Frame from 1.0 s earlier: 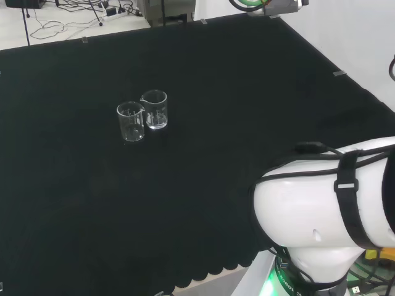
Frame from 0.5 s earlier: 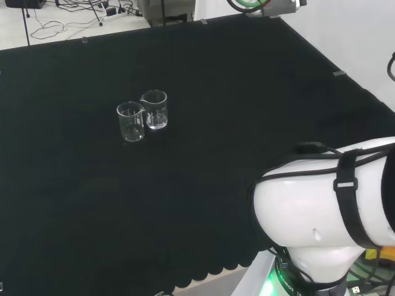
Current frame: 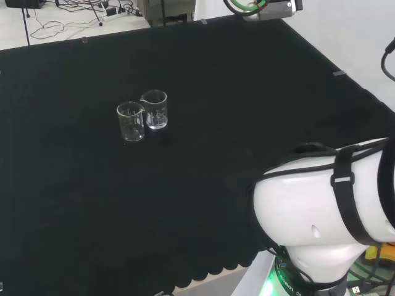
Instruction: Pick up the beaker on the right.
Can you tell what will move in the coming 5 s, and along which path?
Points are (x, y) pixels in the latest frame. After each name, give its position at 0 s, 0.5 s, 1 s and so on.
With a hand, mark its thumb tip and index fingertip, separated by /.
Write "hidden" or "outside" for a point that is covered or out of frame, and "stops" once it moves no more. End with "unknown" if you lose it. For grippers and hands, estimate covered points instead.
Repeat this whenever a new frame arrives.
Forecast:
robot hand: outside outside outside (193, 44)/(202, 15) (189, 60)/(194, 29) (186, 69)/(190, 41) (182, 82)/(183, 57) (178, 96)/(176, 69) (172, 102)/(170, 74) (167, 105)/(165, 77) (163, 107)/(160, 79)

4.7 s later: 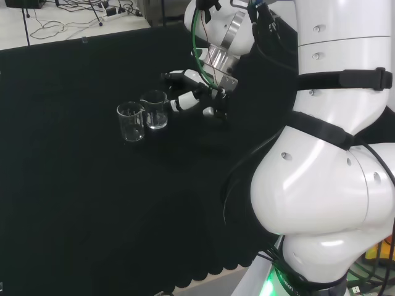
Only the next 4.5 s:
clear glass beaker: (155, 110) (155, 110) (155, 110) (155, 110) (155, 110) (155, 110) (155, 110) (155, 111) (155, 111) (161, 100)
robot hand: (165, 105)/(162, 77) (161, 109)/(158, 80) (158, 112)/(154, 84) (155, 113)/(152, 87) (152, 114)/(150, 87) (151, 114)/(149, 88) (150, 115)/(149, 90) (149, 116)/(149, 92) (148, 115)/(151, 93) (153, 105)/(158, 82)

